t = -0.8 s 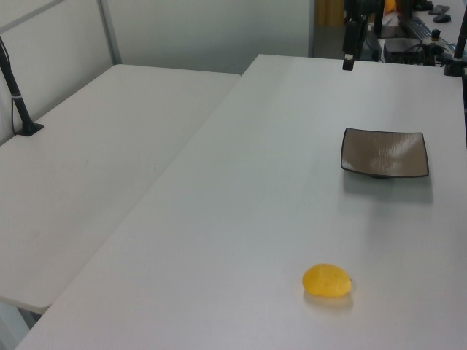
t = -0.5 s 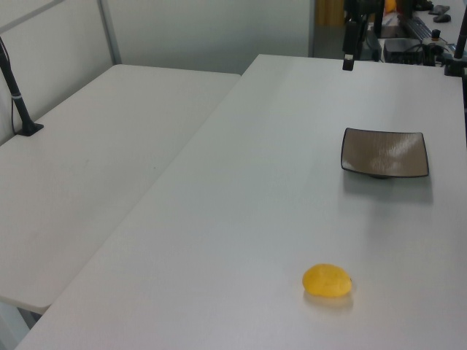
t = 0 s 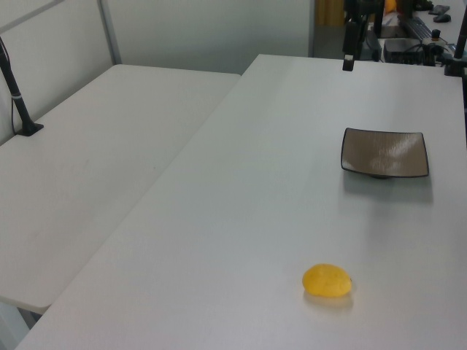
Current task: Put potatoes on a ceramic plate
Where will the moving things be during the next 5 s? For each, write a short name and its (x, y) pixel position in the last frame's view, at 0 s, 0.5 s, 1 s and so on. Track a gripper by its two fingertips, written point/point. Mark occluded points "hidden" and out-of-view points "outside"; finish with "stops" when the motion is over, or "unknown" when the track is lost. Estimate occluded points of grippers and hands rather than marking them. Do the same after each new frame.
gripper: (355, 61)/(348, 72) (355, 63)/(348, 74) (349, 70)/(345, 83) (345, 91)/(340, 106) (347, 147)/(344, 170) (343, 200)/(340, 228) (346, 242)/(345, 274) (331, 260)/(331, 292) (327, 267)/(329, 300) (325, 273)/(328, 299) (324, 274)/(327, 297)

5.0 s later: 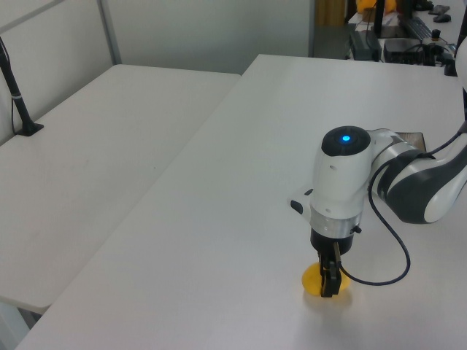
yellow potato: (326, 279) (328, 229) (340, 148) (353, 76) (372, 64) (379, 97) (382, 129) (381, 149) (384, 157) stops
gripper: (324, 274)/(327, 297) (325, 228)/(326, 250) (343, 130)/(339, 145) (354, 77)/(347, 88) (374, 67)/(370, 78) (386, 94)/(384, 105) (384, 129)/(382, 141) (380, 152)/(379, 164) (382, 151)/(379, 167) (371, 118)/(364, 135) (371, 53)/(358, 66)

